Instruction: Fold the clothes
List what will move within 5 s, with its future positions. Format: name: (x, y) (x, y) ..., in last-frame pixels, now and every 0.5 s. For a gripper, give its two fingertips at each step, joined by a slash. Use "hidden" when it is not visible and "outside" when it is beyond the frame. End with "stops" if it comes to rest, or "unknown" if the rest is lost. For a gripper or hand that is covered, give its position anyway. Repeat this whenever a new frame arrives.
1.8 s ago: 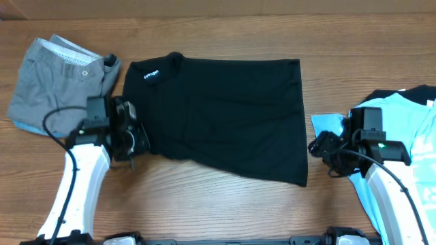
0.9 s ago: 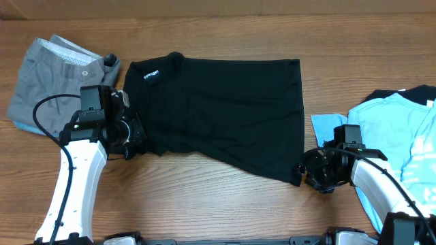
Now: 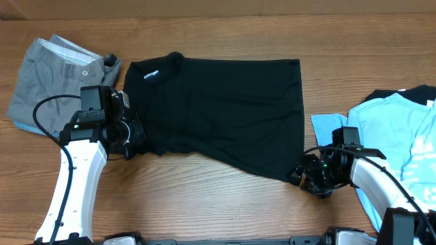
robot's left gripper: (142, 131)/(142, 131) (142, 132)/(142, 132) (143, 139)/(144, 138) (142, 154)/(151, 150) (147, 163)/(157, 161) (140, 157)/(148, 156) (140, 144)/(151, 142) (156, 165)/(156, 165) (147, 168)/(154, 166) (182, 170)/(188, 171) (182, 171)/(189, 173)
robot's right gripper: (289, 175)/(302, 188) (292, 180)/(295, 183) (308, 176)/(308, 176) (333, 171)/(333, 171) (333, 169)/(333, 169) stops

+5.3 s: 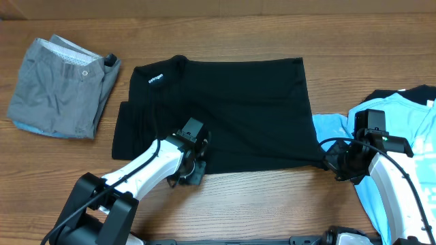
robot's left gripper: (189, 179)/(190, 179) (207, 197)/(207, 197) (183, 196)/(192, 196) (141, 149)/(141, 149) (125, 140)/(125, 140) (125, 121)/(125, 121) (143, 131)/(143, 131) (162, 197)/(164, 195) (165, 201)/(169, 198) (173, 203)/(173, 203) (167, 175)/(167, 174)

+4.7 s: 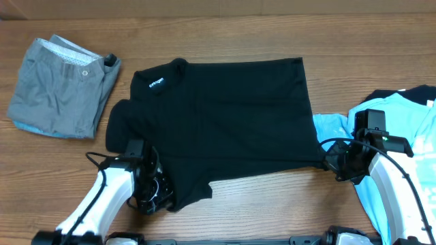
robot's left gripper: (174, 203)/(174, 203) (165, 181)/(166, 181) (151, 194)/(158, 190) (153, 194)/(159, 190) (154, 197)/(167, 191) (157, 200)/(166, 195) (179, 199)/(179, 199) (169, 160)/(169, 160) (166, 163)/(168, 161) (158, 173)/(168, 166) (167, 194)/(182, 184)
robot's right gripper: (331, 168)/(331, 168) (329, 165)/(329, 165) (329, 165)/(329, 165) (328, 165)/(329, 165) (328, 165)/(329, 165) (328, 165)/(329, 165) (328, 164)/(329, 165) (325, 155)/(326, 156) stops

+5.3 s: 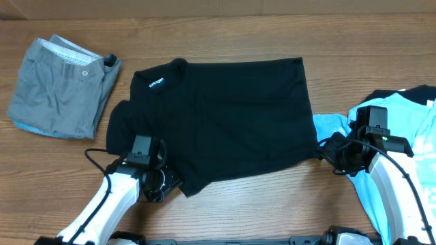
black t-shirt: (214, 122) (214, 121) (213, 123) (215, 117) (216, 113) (216, 111) (216, 110) (218, 110) (219, 110) (219, 110) (215, 114)
robot's left gripper: (171, 189)/(182, 180) (179, 177)/(181, 176) (180, 200)/(180, 199) (174, 185)/(174, 185) (165, 149)/(165, 148) (162, 128)/(162, 128) (160, 124)/(167, 121) (130, 138)/(154, 127) (132, 164)/(155, 153) (135, 163)/(152, 156) (122, 165)/(122, 165)
robot's right gripper: (325, 157)/(325, 157) (325, 158)/(325, 158) (325, 159)/(325, 159) (324, 148)/(324, 148) (325, 133)/(325, 133) (321, 119)/(321, 119) (316, 111)/(320, 116) (319, 132)/(330, 144) (312, 138)/(321, 147) (309, 139)/(317, 147) (304, 144)/(313, 153)

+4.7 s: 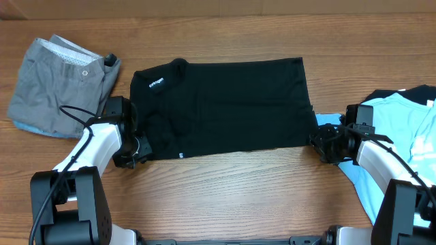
black t-shirt: (219, 110) (213, 116) (207, 121) stops
robot's left gripper: (141, 158)/(141, 158) (119, 166)/(119, 166) (120, 166)/(120, 166) (122, 172)/(131, 166) (131, 145)/(143, 138) (152, 140)/(167, 139) (162, 146)/(162, 146) (162, 123)/(162, 123) (162, 116)/(167, 117) (131, 113)/(154, 111) (135, 115)/(157, 115)
robot's right gripper: (308, 140)/(316, 149) (300, 145)/(310, 154) (297, 161)/(298, 161) (312, 154)/(321, 160) (311, 137)/(325, 147) stops

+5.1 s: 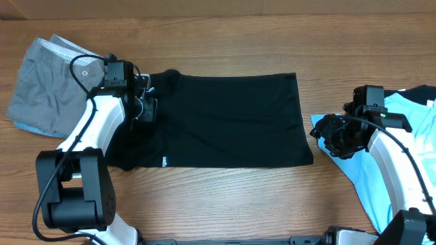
robot's left gripper: (138, 113)/(155, 114) (142, 117)/(153, 118) (135, 117)/(150, 117) (149, 125)/(149, 125) (153, 99)/(153, 99) (147, 111)/(159, 111) (120, 134)/(133, 129) (136, 149)/(136, 149) (116, 155)/(116, 155) (119, 153)/(119, 153) (119, 153)/(119, 153)
robot's right gripper: (311, 135)/(326, 147) (311, 135)/(326, 147) (311, 135)/(326, 147) (311, 135)/(326, 147) (311, 135)/(326, 146) (311, 135)/(326, 146) (312, 135)/(328, 147) (314, 134)/(333, 147) (321, 141)/(340, 155) (300, 160)/(315, 171) (310, 162)/(311, 162)

